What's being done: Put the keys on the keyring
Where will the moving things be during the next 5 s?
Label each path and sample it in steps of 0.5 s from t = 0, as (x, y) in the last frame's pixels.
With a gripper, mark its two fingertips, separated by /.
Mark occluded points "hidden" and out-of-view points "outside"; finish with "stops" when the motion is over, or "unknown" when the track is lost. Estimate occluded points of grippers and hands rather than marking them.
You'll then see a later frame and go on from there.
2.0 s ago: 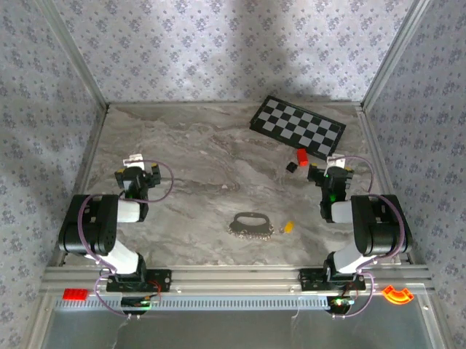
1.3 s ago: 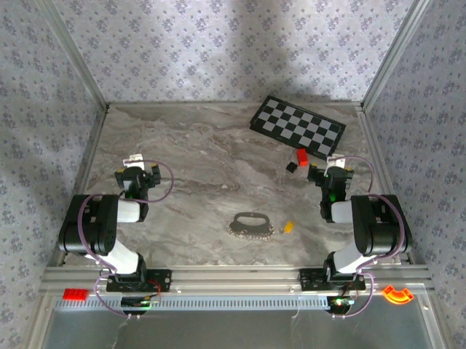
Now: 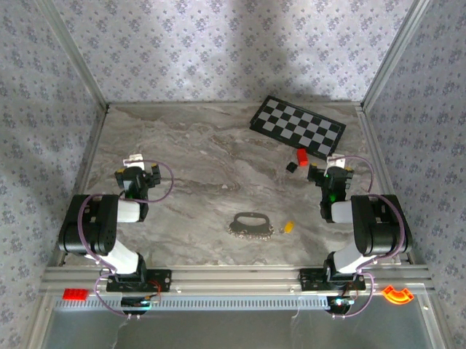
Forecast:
robot's left gripper: (125, 170)/(150, 166) (125, 170)/(150, 166) (125, 170)/(150, 166) (122, 168)/(148, 163) (133, 167)/(160, 163) (156, 180)/(181, 178) (189, 194)/(212, 200) (213, 209)/(229, 217) (228, 206)/(243, 213) (232, 206)/(248, 212) (235, 206)/(251, 212)
robot's right gripper: (317, 165)/(342, 169) (317, 165)/(342, 169) (317, 165)/(342, 169) (318, 157)/(345, 160) (326, 151)/(353, 163) (297, 170)/(324, 174) (275, 184)/(300, 186) (276, 199)/(300, 203) (281, 206)/(305, 212) (279, 207)/(302, 212) (278, 196)/(301, 201)

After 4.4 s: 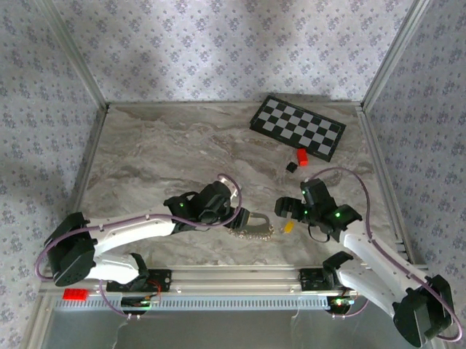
robot's left gripper: (231, 207)/(246, 214) (234, 206)/(250, 212) (240, 205)/(256, 211) (253, 216)/(266, 221) (260, 218)/(270, 222) (266, 220)/(274, 223) (266, 222)/(272, 224) (266, 226)/(272, 228) (269, 226)/(273, 227) (270, 227)/(272, 227) (273, 226)/(273, 226)
robot's right gripper: (279, 207)/(303, 212) (277, 196)/(301, 201) (283, 196)/(305, 202) (286, 198)/(308, 205) (293, 199)/(314, 208) (297, 196)/(317, 206) stops

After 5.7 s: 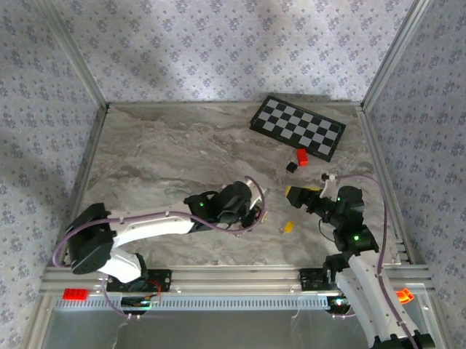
metal key holder plate with rings: (245, 221) (244, 217) (242, 213) (241, 210) (244, 213) (252, 219) (247, 219) (248, 218) (244, 211) (236, 214) (236, 220)
robot's left gripper: (263, 212)/(263, 212) (248, 195)/(248, 195) (247, 194)/(247, 194) (246, 199)/(246, 199) (247, 205)/(247, 205) (248, 208)/(248, 208) (248, 209)/(248, 209) (244, 203)/(246, 212) (232, 192)/(236, 201) (233, 200)/(235, 207) (235, 210)/(236, 217)
robot's right gripper: (287, 188)/(301, 189) (268, 195)/(276, 188) (260, 195)/(263, 189) (254, 203)/(256, 197) (251, 212)/(252, 206) (252, 212)/(252, 210) (250, 214)/(250, 214) (251, 211)/(251, 211) (244, 205)/(244, 205) (242, 211)/(243, 211) (242, 218)/(242, 218)

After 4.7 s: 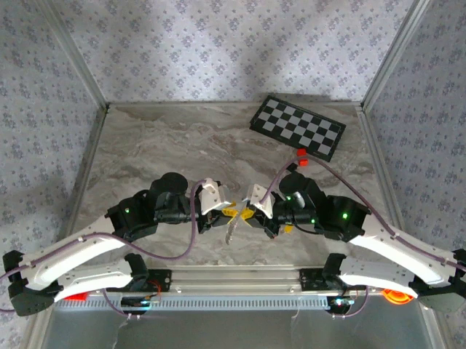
metal key holder plate with rings: (235, 219) (237, 221) (238, 223) (237, 226) (241, 226) (246, 222) (247, 223) (246, 223) (242, 223) (240, 223) (238, 224)
robot's left gripper: (235, 204)/(236, 211) (235, 212)/(236, 218) (237, 216)/(237, 218) (235, 216)/(235, 216) (241, 216)/(241, 216) (246, 212)/(246, 212) (247, 212)/(247, 212) (246, 211)/(246, 211) (234, 205)/(235, 216) (231, 211)/(232, 221) (232, 212)/(233, 221)
robot's right gripper: (242, 216)/(242, 215) (242, 220)/(242, 220) (242, 220)/(242, 220) (242, 224)/(245, 210) (249, 226)/(251, 213) (250, 224)/(252, 214) (249, 218)/(251, 210) (247, 214)/(247, 213) (246, 215)/(246, 214) (242, 216)/(242, 215) (242, 219)/(242, 219)

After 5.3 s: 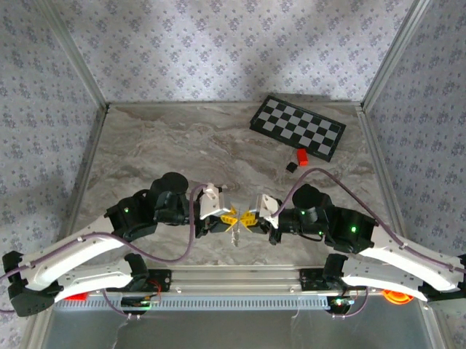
metal key holder plate with rings: (237, 225) (236, 225) (235, 226) (232, 226) (229, 225) (226, 225) (224, 228) stops
robot's left gripper: (235, 213)/(236, 220) (236, 215)/(236, 219) (236, 218)/(236, 218) (234, 214)/(234, 214) (232, 213)/(232, 213) (226, 215)/(226, 215) (222, 216)/(222, 216) stops
robot's right gripper: (242, 220)/(242, 220) (241, 221)/(241, 221) (240, 220)/(240, 220) (242, 230)/(247, 206) (260, 193)/(280, 172) (265, 192)/(290, 187) (274, 214)/(295, 215) (276, 229)/(293, 228) (275, 228)/(291, 226) (275, 230)/(287, 228) (272, 233)/(284, 231)

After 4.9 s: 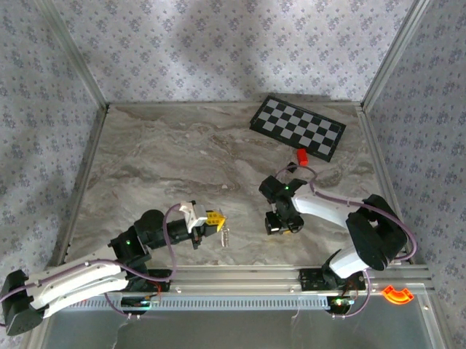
key with yellow tag: (287, 228) hidden hidden hidden hidden hidden hidden hidden hidden hidden (277, 238)
robot's right gripper: (273, 232)/(285, 230) (270, 237)/(282, 235) (267, 234)/(279, 232) (271, 229)/(280, 227) (275, 227)/(281, 226) (276, 226)/(278, 226) (272, 225)/(275, 224) (269, 225)/(277, 224) (269, 226)/(275, 224) (270, 224)/(273, 224) (267, 226)/(270, 225)

